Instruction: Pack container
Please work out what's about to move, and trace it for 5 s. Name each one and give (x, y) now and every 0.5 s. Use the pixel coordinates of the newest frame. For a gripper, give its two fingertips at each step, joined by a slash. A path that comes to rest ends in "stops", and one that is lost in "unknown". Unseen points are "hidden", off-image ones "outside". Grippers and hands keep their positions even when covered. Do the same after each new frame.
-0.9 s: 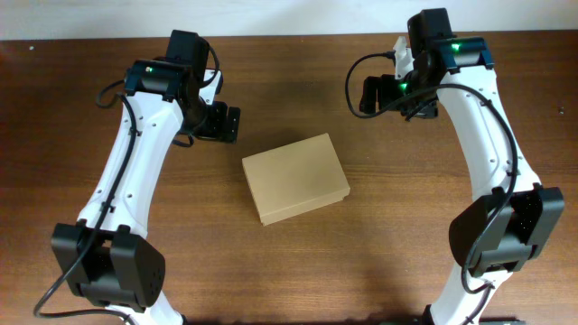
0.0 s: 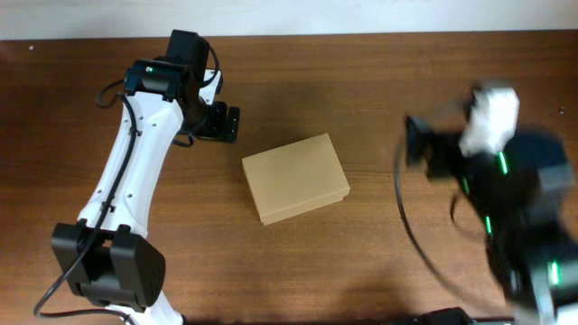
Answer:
robot's left gripper: (186, 130)/(232, 134) (186, 130)/(232, 135) (186, 130)/(232, 135) (186, 130)/(232, 135) (183, 124)/(231, 131) (94, 124)/(159, 116) (131, 202)/(181, 193) (123, 213)/(172, 201) (110, 200)/(161, 186) (123, 211)/(171, 198) (124, 211)/(172, 198)
robot's right gripper: (408, 119)/(465, 116) (420, 205)/(468, 211) (414, 213)/(460, 218) stops

